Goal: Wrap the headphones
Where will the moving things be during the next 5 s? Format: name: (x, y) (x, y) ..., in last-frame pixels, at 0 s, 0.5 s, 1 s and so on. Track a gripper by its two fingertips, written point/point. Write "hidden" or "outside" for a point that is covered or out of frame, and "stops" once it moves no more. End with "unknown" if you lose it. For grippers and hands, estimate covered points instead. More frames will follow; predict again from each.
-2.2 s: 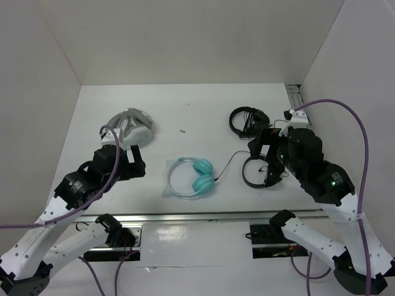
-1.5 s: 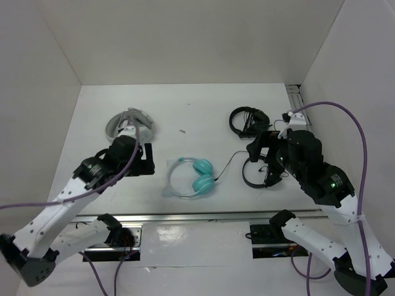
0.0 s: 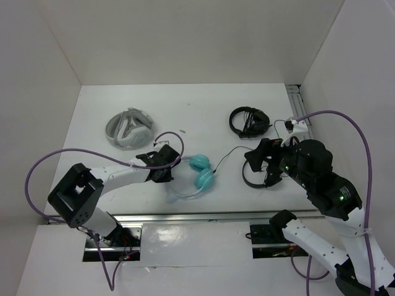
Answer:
teal cat-ear headphones with black cable: (191, 176) (173, 175) (159, 157) (155, 151) (151, 146) (170, 168) (194, 193) (194, 202) (191, 203) (185, 204) (188, 197)
robot's left gripper: (165, 179)/(167, 179) (143, 163)/(144, 163) (124, 153)/(126, 153) (123, 148)/(124, 148) (115, 144)/(116, 144) (126, 155)/(128, 155) (172, 171)/(173, 172) (176, 178)/(177, 180) (178, 178)/(179, 179) (169, 177)/(170, 178) (172, 174)/(173, 176)
robot's right gripper: (245, 153)/(267, 150) (231, 153)/(249, 145) (206, 155)/(218, 140) (205, 153)/(217, 142) (214, 157)/(217, 155) (225, 141)/(225, 141) (217, 151)/(217, 151) (209, 167)/(209, 167) (204, 171)/(204, 171) (193, 177)/(195, 174) (187, 173)/(193, 164)

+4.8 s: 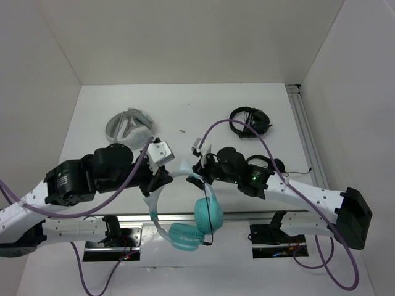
teal cat-ear headphones with black cable: (187, 208) (190, 173) (172, 145) (152, 121) (167, 151) (183, 182) (189, 197) (182, 188) (180, 180) (183, 170) (161, 139)
robot's left gripper: (172, 177)/(173, 178) (165, 153)/(166, 154) (129, 129)/(130, 129) (117, 129)/(119, 129) (131, 144)/(133, 144) (161, 175)/(162, 175) (165, 185)/(166, 186) (160, 172)/(161, 173) (156, 159)/(157, 160) (156, 155)/(158, 155) (124, 136)/(126, 135)
robot's right gripper: (186, 179)/(192, 169) (190, 173)/(191, 172) (187, 186)/(187, 186) (177, 204)/(177, 204) (178, 190)/(178, 190) (198, 165)/(198, 165) (220, 140)/(220, 140) (195, 149)/(195, 149) (182, 161)/(183, 160) (183, 162)/(183, 162) (187, 188)/(187, 188)

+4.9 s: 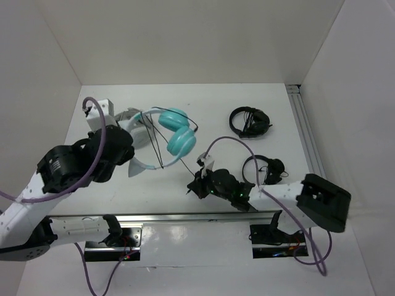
teal cat-ear headphones with black cable: (161, 138) (165, 142) (177, 169) (188, 201) (184, 210) (176, 210) (167, 189) (157, 175) (153, 170) (146, 172) (139, 175)
robot's left gripper: (126, 139)/(128, 139) (135, 140)/(136, 140) (152, 155)/(153, 155) (172, 182)/(173, 183) (169, 186)/(170, 187) (163, 185)/(164, 186) (150, 171)/(152, 171) (130, 166)/(132, 166) (130, 156)/(132, 156) (123, 163)/(124, 164) (114, 162)/(116, 163)
robot's right gripper: (188, 185)/(188, 185) (179, 202)/(179, 202) (191, 190)/(191, 190) (207, 181)/(207, 180) (207, 176)/(210, 173) (203, 177)/(221, 161) (213, 163)/(236, 151) (212, 161)/(235, 150) (206, 164)/(228, 151) (204, 165)/(227, 151) (203, 168)/(224, 153)

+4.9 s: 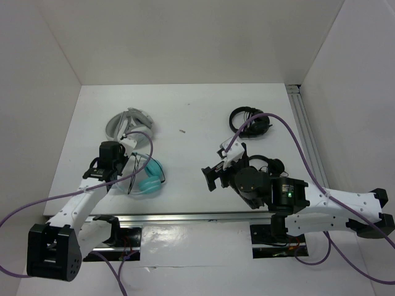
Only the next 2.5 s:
teal cat-ear headphones with black cable: (139, 175) (135, 173) (131, 176) stops
robot's left gripper: (115, 162)/(116, 163) (108, 159)/(113, 162) (99, 153)/(118, 164) (86, 106)/(114, 105) (103, 150)/(126, 152) (102, 162)/(124, 163)
robot's right gripper: (203, 168)/(225, 153) (202, 171)/(223, 155) (200, 173)/(221, 157) (203, 168)/(226, 154) (231, 149)/(256, 141) (251, 152)/(274, 146)

